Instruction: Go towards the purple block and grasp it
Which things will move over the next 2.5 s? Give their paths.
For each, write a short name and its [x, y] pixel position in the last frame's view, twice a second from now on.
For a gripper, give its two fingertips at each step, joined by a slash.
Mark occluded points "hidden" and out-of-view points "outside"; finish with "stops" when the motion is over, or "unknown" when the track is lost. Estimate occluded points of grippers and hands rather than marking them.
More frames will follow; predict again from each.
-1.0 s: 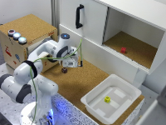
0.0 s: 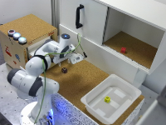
gripper: [69, 59]/[61, 63] [69, 61]/[63, 66] [69, 62]/[63, 67] [69, 63]/[63, 68] [68, 64]/[63, 68] [67, 66]/[65, 68]

